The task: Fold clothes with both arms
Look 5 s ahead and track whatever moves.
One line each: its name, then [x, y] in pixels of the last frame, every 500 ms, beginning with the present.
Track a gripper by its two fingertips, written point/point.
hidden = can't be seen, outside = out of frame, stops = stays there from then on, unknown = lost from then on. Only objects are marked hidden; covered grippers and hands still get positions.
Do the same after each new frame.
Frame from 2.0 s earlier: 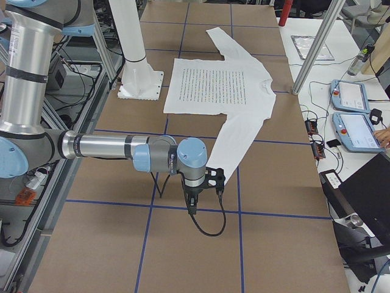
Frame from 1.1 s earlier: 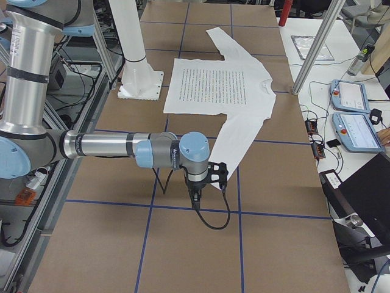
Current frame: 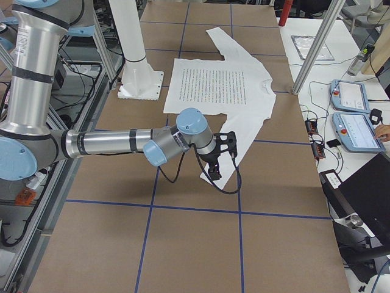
robot's right gripper: [219, 156]/[219, 176] [216, 155]/[214, 172] [213, 165]/[211, 181] [210, 167]/[207, 181] [208, 172]/[205, 184] [207, 175]/[206, 184] [208, 176]/[208, 177] [218, 162]/[218, 162] [244, 129]/[244, 129] [258, 92]/[258, 93] [258, 63]/[258, 63]

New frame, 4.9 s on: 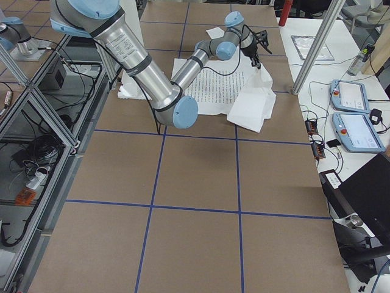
robot's left gripper: outside outside outside outside outside outside outside outside outside [233, 0]/[227, 5] [224, 11]/[219, 16]
robot's right gripper: [260, 68]/[260, 68] [248, 55]/[248, 55] [244, 48]/[244, 48] [238, 51]/[238, 51] [232, 53]/[232, 54] [229, 52]/[229, 53] [230, 46]/[229, 53] [239, 61]/[237, 70] [251, 68]/[248, 77] [259, 71]/[257, 82] [259, 89]/[261, 102]

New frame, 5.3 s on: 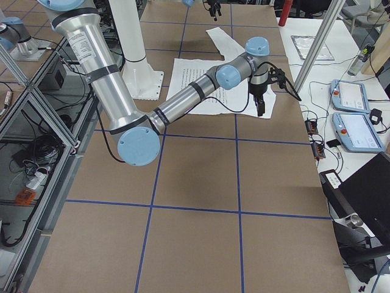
robot's left gripper: [220, 17]/[216, 22] [215, 24]/[211, 29] [212, 28]/[208, 33] [210, 30]/[207, 33] [209, 30]/[207, 33] [209, 32]/[209, 32] [212, 30]/[212, 30] [219, 31]/[219, 31] [232, 35]/[232, 35] [236, 42]/[236, 42] [224, 65]/[224, 65]
robot's right gripper: [256, 101]/[260, 116] [251, 108]/[255, 123] stops

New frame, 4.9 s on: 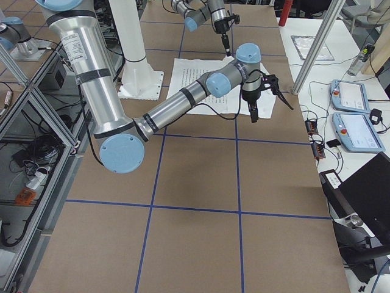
robot's left gripper: [228, 58]/[228, 58] [217, 77]/[217, 77] [220, 72]/[218, 75] [227, 72]/[226, 76] [231, 77]/[230, 82] [237, 72]/[236, 78] [232, 75]/[231, 82] [226, 81]/[224, 88] [225, 90]/[224, 97] [227, 89]/[225, 97] [225, 74]/[222, 80]
robot's right gripper: [250, 106]/[254, 121] [250, 106]/[254, 122] [250, 103]/[252, 118] [248, 99]/[250, 114] [248, 99]/[250, 113] [248, 99]/[250, 113] [248, 99]/[249, 114] [248, 100]/[249, 115] [248, 101]/[249, 116] [246, 99]/[248, 113] [235, 94]/[235, 107]

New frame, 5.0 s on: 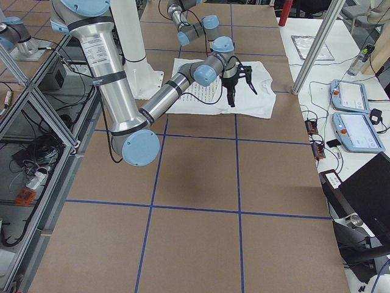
robot's left gripper: [224, 73]/[222, 79] [216, 55]/[212, 61] [205, 50]/[201, 56] [189, 54]/[187, 60] [185, 54]/[183, 61] [180, 59]/[179, 62] [179, 60]/[179, 61] [179, 59]/[179, 61] [179, 60]/[179, 61] [179, 59]/[179, 59] [178, 57]/[178, 57]
robot's right gripper: [234, 94]/[234, 107] [211, 86]/[209, 98] [189, 90]/[186, 102] [184, 92]/[181, 104] [184, 92]/[181, 104] [184, 92]/[181, 104] [184, 92]/[181, 104] [184, 92]/[181, 104] [184, 92]/[181, 104] [183, 92]/[180, 104] [177, 101]/[174, 111]

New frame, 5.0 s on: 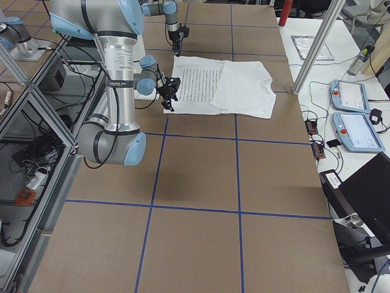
robot's left gripper: [178, 57]/[178, 57] [178, 57]/[178, 57] [178, 57]/[178, 57] [178, 57]/[178, 57] [178, 57]/[178, 57] [178, 57]/[178, 57] [174, 47]/[173, 47] [170, 27]/[170, 27] [184, 26]/[184, 26] [202, 24]/[202, 24] [217, 34]/[217, 34]
robot's right gripper: [177, 101]/[173, 111] [172, 105]/[169, 112] [169, 107]/[167, 114] [168, 108]/[166, 113] [167, 110]/[166, 114] [167, 110]/[167, 111] [168, 98]/[168, 99] [162, 80]/[162, 80] [180, 73]/[179, 73] [204, 71]/[204, 72] [227, 81]/[227, 82]

